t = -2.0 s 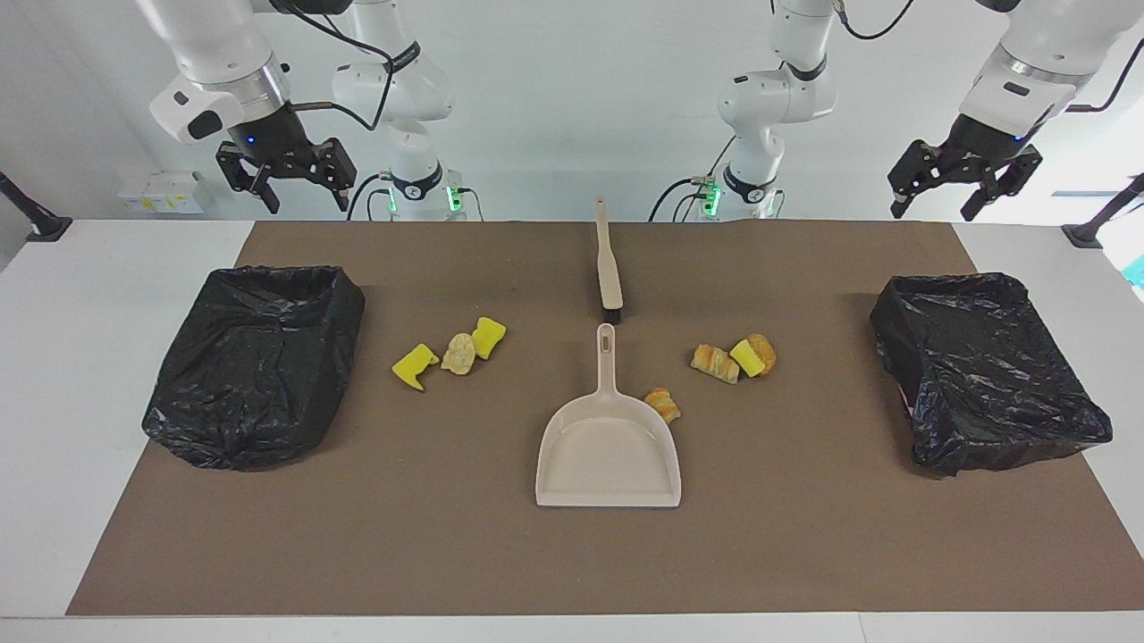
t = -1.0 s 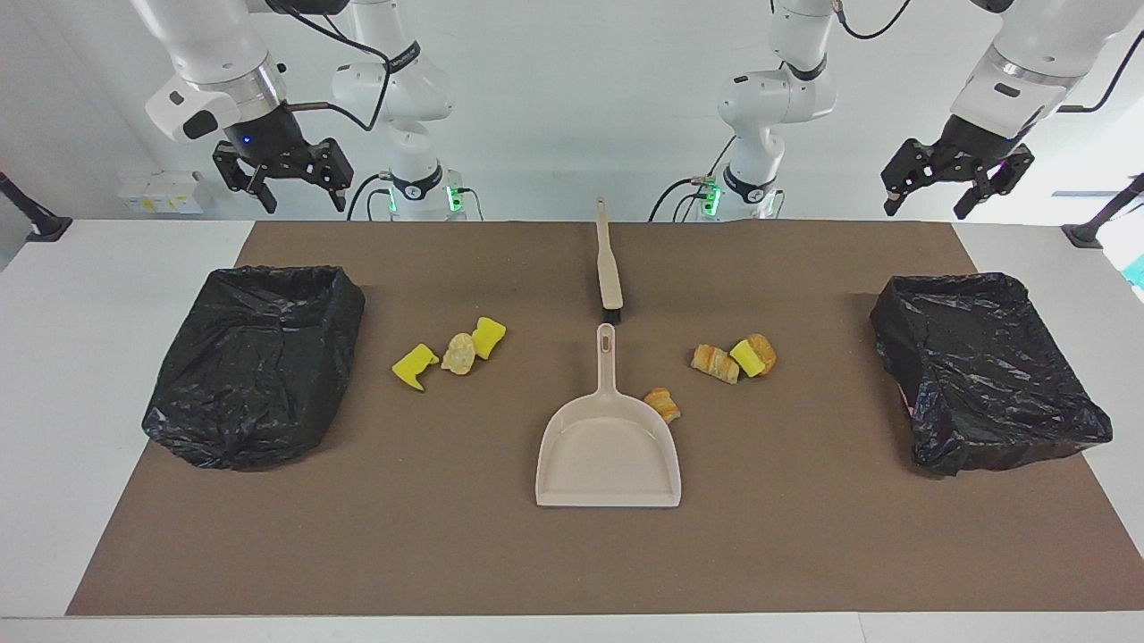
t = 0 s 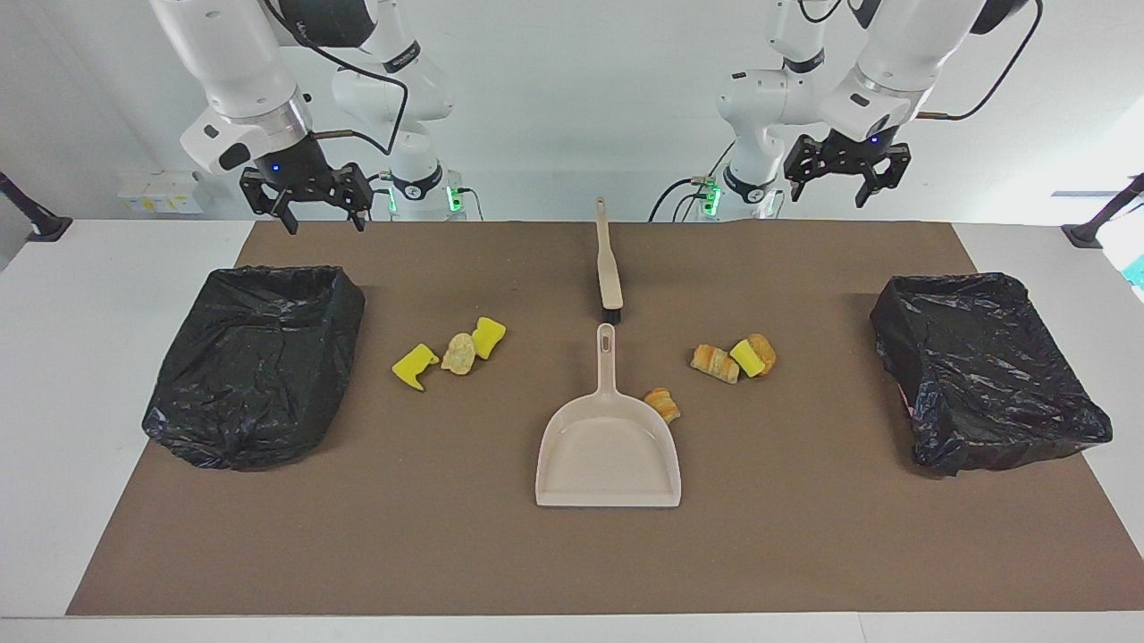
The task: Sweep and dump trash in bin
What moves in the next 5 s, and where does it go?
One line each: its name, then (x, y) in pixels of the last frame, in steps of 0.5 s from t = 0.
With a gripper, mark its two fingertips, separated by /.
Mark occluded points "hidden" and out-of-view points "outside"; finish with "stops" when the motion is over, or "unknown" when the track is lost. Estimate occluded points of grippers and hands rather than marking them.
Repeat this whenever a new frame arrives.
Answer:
beige dustpan: (608, 441) (608, 441) (608, 441) (608, 441) (608, 441) (608, 442) (608, 443) (607, 443) (595, 442) (555, 437) (553, 414)
robot's left gripper: (796, 197)/(855, 202) (721, 201)/(775, 206) (669, 209)/(719, 214) (630, 204)/(677, 210) (627, 202)/(674, 209) (593, 217)/(638, 223) (583, 227)/(625, 231) (585, 226)/(627, 228) (590, 226)/(621, 228) (599, 226)/(610, 227) (617, 222)/(629, 221)
robot's right gripper: (298, 230)/(360, 227) (366, 276)/(426, 275) (446, 325)/(503, 327) (518, 338)/(572, 340) (574, 357)/(624, 357) (577, 365)/(619, 365) (584, 368)/(610, 368) (582, 368)/(606, 368) (581, 366)/(599, 365) (512, 356)/(530, 352) (489, 354)/(504, 344)

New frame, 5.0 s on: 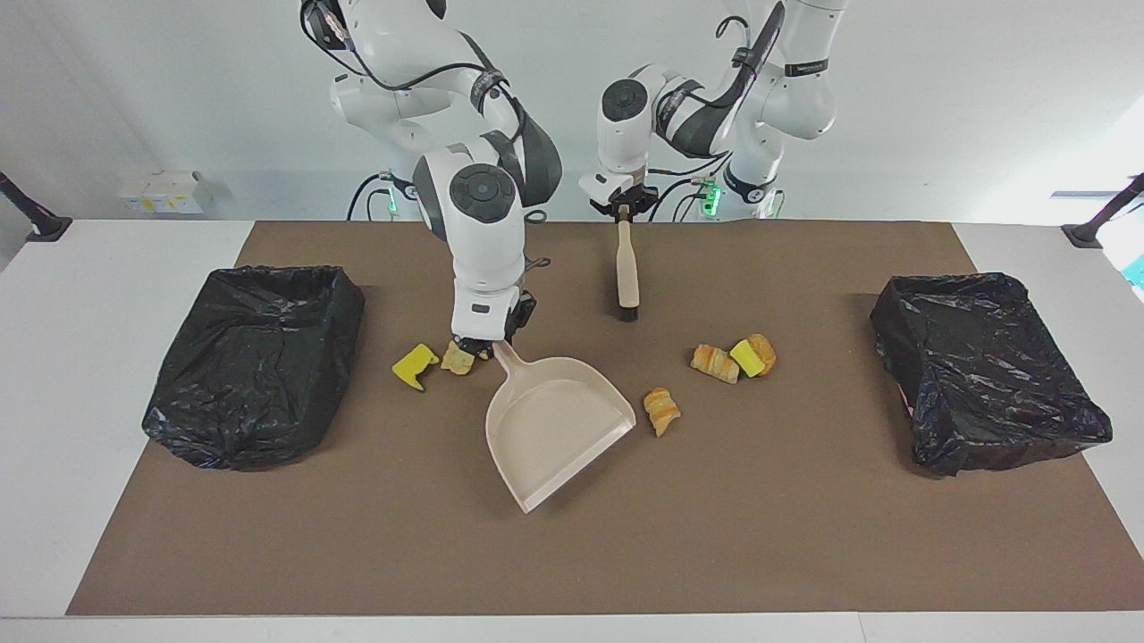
beige dustpan: (552, 418) (557, 378) (546, 365) (554, 363) (556, 363) (557, 363) (563, 364) (579, 364) (588, 366) (588, 366) (575, 365)
beige hand brush: (626, 266) (675, 277) (743, 302) (794, 315) (819, 321) (788, 327) (744, 331) (688, 325) (646, 313) (640, 333) (681, 361)
striped bread piece: (715, 363) (715, 363) (715, 363) (715, 363) (715, 363) (715, 363) (690, 364) (640, 361) (578, 352) (577, 352) (564, 349)
yellow sponge wedge: (747, 357) (747, 357) (747, 357) (747, 357) (747, 357) (747, 357) (719, 368) (665, 368) (608, 375) (604, 379) (591, 379)
brown bread roll: (760, 352) (760, 352) (760, 352) (760, 352) (760, 352) (758, 352) (724, 353) (665, 348) (619, 339) (615, 339) (606, 341)
robot's left gripper: (614, 221)/(625, 221) (653, 226)/(665, 224) (719, 245)/(732, 244) (772, 259)/(785, 257) (793, 264)/(806, 261) (770, 276)/(783, 275) (727, 282)/(739, 282) (678, 277)/(690, 279) (641, 265)/(653, 268) (634, 282)/(647, 285) (673, 307)/(686, 309)
robot's right gripper: (489, 354)/(505, 345) (485, 341)/(496, 327) (471, 342)/(477, 328) (482, 350)/(485, 336) (483, 351)/(486, 337) (484, 352)/(487, 338) (489, 355)/(492, 340) (506, 358)/(508, 344) (512, 359)/(514, 346) (512, 359)/(515, 346) (500, 351)/(503, 337)

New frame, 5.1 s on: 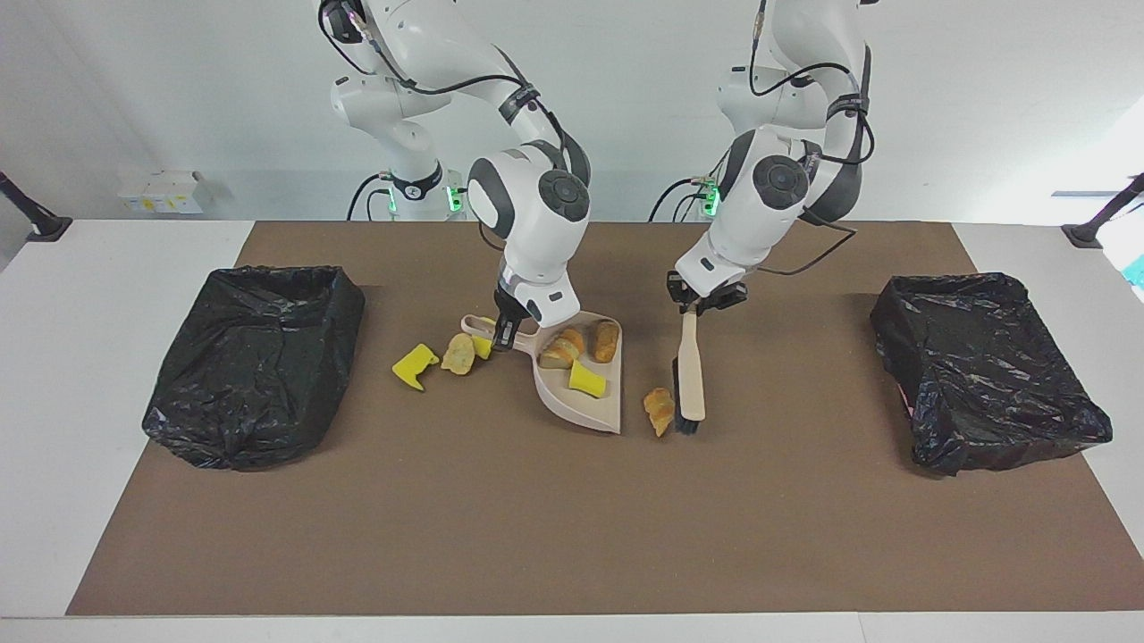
beige dustpan: (572, 364) (560, 356) (560, 354) (569, 361) (575, 363) (585, 366) (578, 370) (557, 361) (509, 342) (422, 327) (316, 326)
beige hand brush: (690, 366) (720, 380) (708, 379) (675, 362) (647, 339) (631, 333) (649, 334) (664, 310) (645, 270) (629, 239) (627, 236)
small croissant: (661, 411) (661, 411) (659, 410) (636, 401) (611, 385) (588, 377) (587, 385) (566, 378) (518, 358) (434, 343) (326, 342)
striped bread piece: (561, 348) (549, 338) (551, 337) (558, 343) (562, 347) (573, 348) (567, 352) (546, 344) (498, 324) (413, 309) (307, 305)
yellow sponge wedge: (588, 379) (574, 370) (575, 368) (583, 373) (582, 376) (576, 389) (567, 394) (544, 388) (495, 371) (409, 357) (294, 354)
brown bread roll: (604, 341) (592, 332) (594, 331) (601, 334) (603, 336) (606, 337) (605, 343) (587, 332) (540, 310) (457, 291) (357, 292)
robot's left gripper: (683, 312)/(697, 314) (723, 324)/(736, 328) (716, 324)/(729, 328) (689, 309)/(701, 315) (662, 291)/(673, 297) (644, 285)/(656, 290) (647, 285)/(660, 287) (643, 258)/(655, 257) (630, 227)/(642, 226) (614, 199)/(625, 198) (610, 198)/(621, 197)
robot's right gripper: (497, 349)/(500, 335) (486, 336)/(490, 321) (487, 336)/(491, 322) (495, 346)/(498, 332) (498, 355)/(501, 341) (511, 357)/(514, 343) (502, 359)/(506, 345) (475, 356)/(479, 341) (420, 340)/(424, 323) (328, 330)/(332, 313) (212, 319)/(220, 302)

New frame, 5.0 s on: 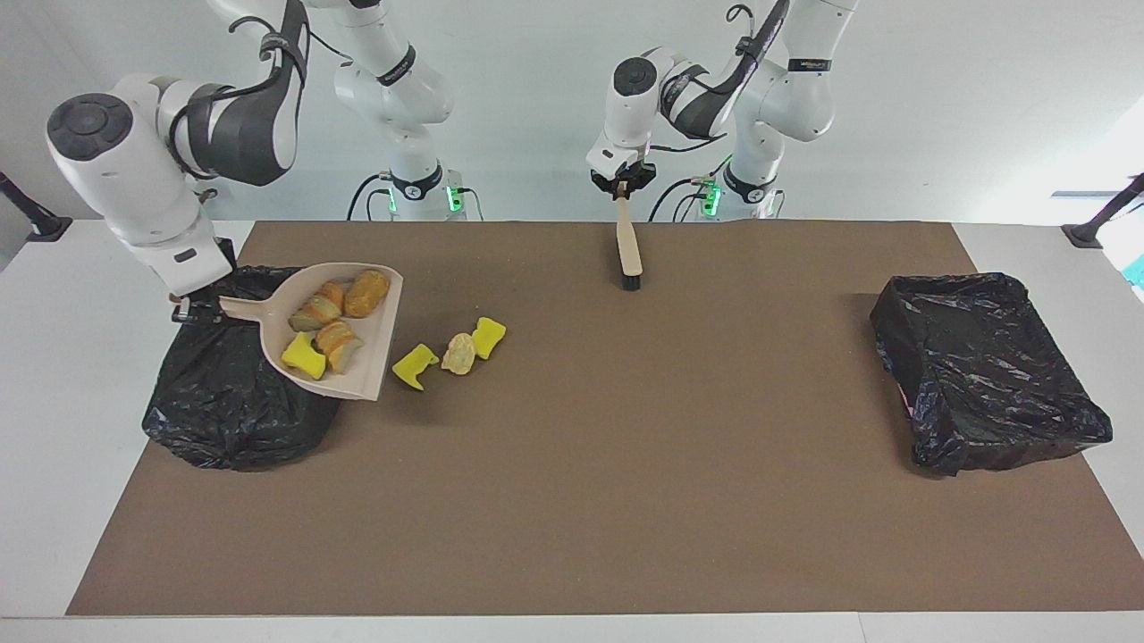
beige dustpan: (325, 327) (262, 323) (213, 323) (185, 315) (184, 304) (240, 312) (331, 331) (406, 348) (457, 359) (519, 381) (575, 404)
small croissant: (336, 343) (290, 347) (268, 357) (282, 369) stops
striped bread piece: (316, 307) (277, 308) (262, 317) (274, 335) (275, 344) stops
yellow sponge wedge: (304, 355) (257, 356) (233, 361) (239, 364) (241, 364) hidden (238, 357) stops
brown bread roll: (366, 293) (326, 300) (309, 312) (306, 311) stops
robot's left gripper: (611, 198)/(622, 197) (607, 196)/(617, 195) (608, 197)/(619, 197) (609, 202)/(626, 202) (611, 215)/(644, 214) (629, 257)/(671, 254) (675, 294)/(721, 292) (750, 281)/(802, 284) (830, 241)/(893, 244) (851, 215)/(918, 220) (863, 217)/(932, 222)
robot's right gripper: (223, 321)/(231, 304) (116, 300)/(126, 283) (99, 278)/(113, 263) (88, 265)/(103, 251) (53, 239)/(68, 224) (133, 268)/(146, 253) (244, 281)/(258, 267) (342, 280)/(359, 272) (425, 279)/(444, 275) (502, 301)/(520, 299) (581, 333)/(598, 333)

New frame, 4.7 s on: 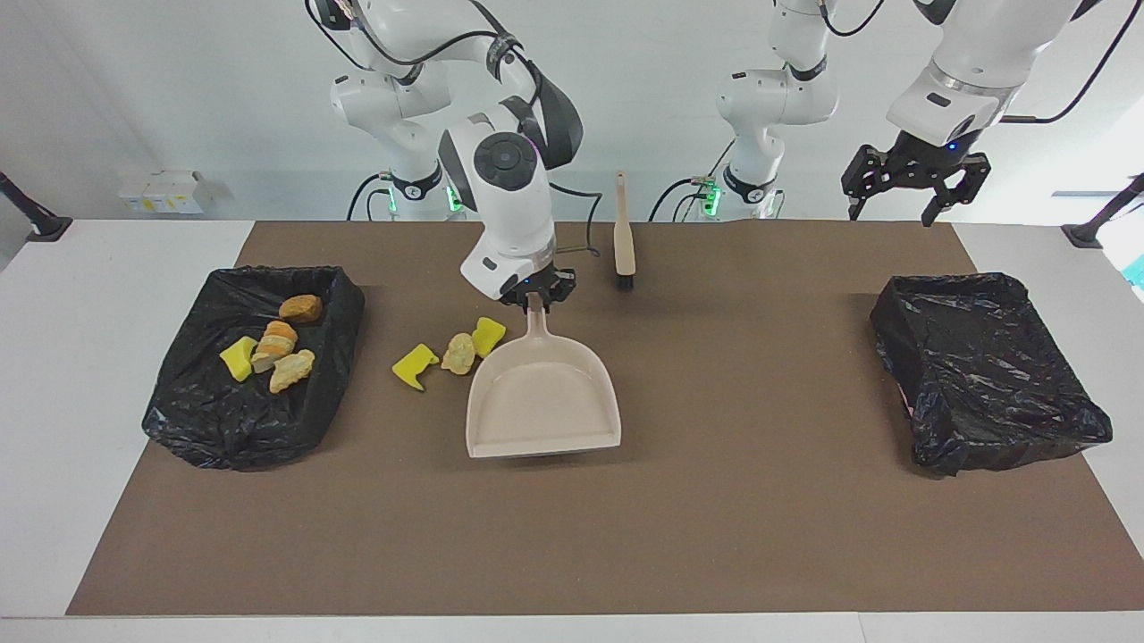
beige dustpan: (542, 389) (592, 412) (622, 426) stops
robot's left gripper: (856, 215)/(924, 220) (863, 218)/(932, 222) (864, 220)/(934, 224) (863, 220)/(933, 224) (858, 219)/(928, 224) (857, 220)/(927, 225) (833, 235)/(904, 243) (760, 264)/(824, 279) (698, 286)/(756, 300) (637, 317)/(690, 327) (612, 331)/(663, 337)
robot's right gripper: (527, 311)/(545, 310) (602, 339)/(619, 340) (614, 354)/(631, 354) (598, 343)/(648, 343) (589, 300)/(640, 299) (599, 249)/(647, 249) (602, 215)/(645, 216) (599, 206)/(639, 209) (602, 198)/(637, 200) (605, 206)/(631, 206) (613, 208)/(624, 208)

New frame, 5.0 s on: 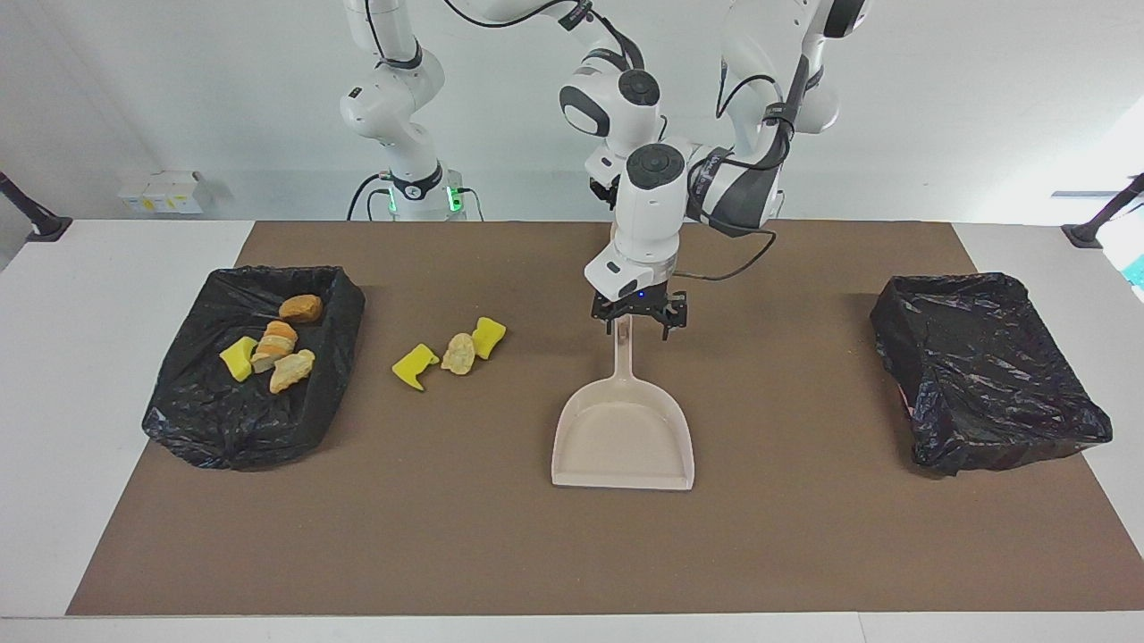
beige dustpan: (622, 427) (622, 427) (622, 427) (617, 422) (613, 401) (614, 377) (613, 354) (602, 330) stops
beige hand brush: hidden (590, 250) (530, 259) (457, 288) (398, 317) (378, 333) (395, 337) (424, 337) (486, 337) (553, 329) (560, 311)
notched yellow sponge piece: (415, 366) (415, 366) (415, 366) (415, 366) (415, 366) (412, 362) (416, 355) (440, 351) (501, 350) (576, 346) (593, 347)
pale bread piece: (459, 354) (459, 354) (459, 354) (459, 354) (459, 354) (459, 354) (459, 354) (468, 351) (520, 345) (589, 334) (610, 332)
yellow sponge chunk: (488, 336) (488, 336) (488, 336) (488, 336) (488, 336) (488, 336) (488, 336) (491, 333) (517, 323) (574, 308) (594, 303)
robot's left gripper: (611, 332)/(662, 337) (599, 347)/(648, 351) (609, 353)/(637, 354) (616, 353)/(632, 354) (645, 321)/(660, 329) (666, 318)/(677, 329) (676, 310)/(683, 322) (664, 289)/(670, 300) stops
robot's right gripper: (613, 208)/(624, 208) (597, 215)/(608, 218) (540, 213)/(552, 217) (455, 236)/(468, 238) (393, 275)/(406, 275) (376, 290)/(390, 289) (388, 296)/(401, 295) (422, 292)/(435, 292) (478, 296)/(490, 295) (553, 289)/(565, 287) (553, 269)/(565, 266)

